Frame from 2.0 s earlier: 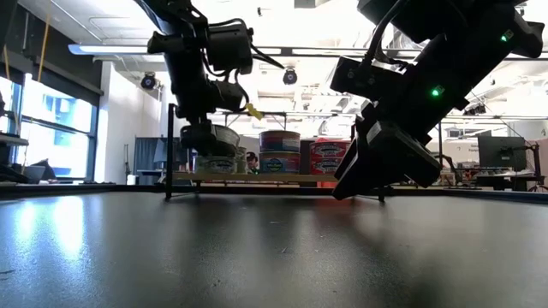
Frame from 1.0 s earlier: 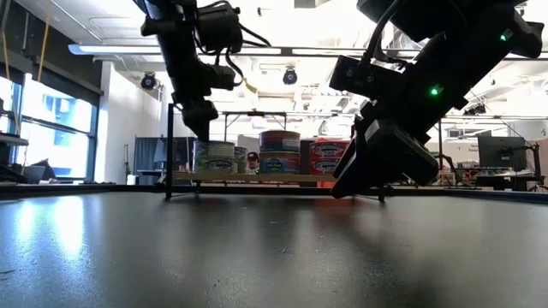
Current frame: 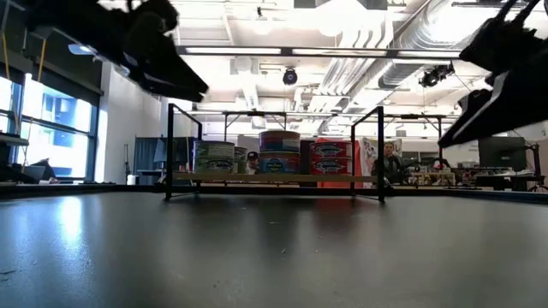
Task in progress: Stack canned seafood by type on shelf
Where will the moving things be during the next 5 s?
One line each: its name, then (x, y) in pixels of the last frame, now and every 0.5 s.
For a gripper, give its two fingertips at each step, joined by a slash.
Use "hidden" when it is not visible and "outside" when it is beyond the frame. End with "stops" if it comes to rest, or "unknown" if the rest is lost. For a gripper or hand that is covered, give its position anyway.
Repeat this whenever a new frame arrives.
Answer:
left gripper: (202, 100)/(208, 88) (179, 109)/(183, 96) (157, 118)/(158, 104) (154, 109)/(153, 93) (153, 98)/(147, 78) (151, 94)/(142, 77) (151, 95)/(140, 82) (151, 97)/(140, 85) (148, 86)/(135, 70) (147, 81)/(132, 64) (146, 79)/(131, 62)
right gripper: (441, 147)/(438, 142) (440, 112)/(453, 98) (439, 76)/(468, 53) (433, 83)/(457, 60) (430, 86)/(453, 61) (419, 93)/(429, 76) (418, 99)/(431, 85) (420, 101)/(434, 86) (420, 102)/(435, 86) (421, 96)/(436, 80) (421, 89)/(437, 73)

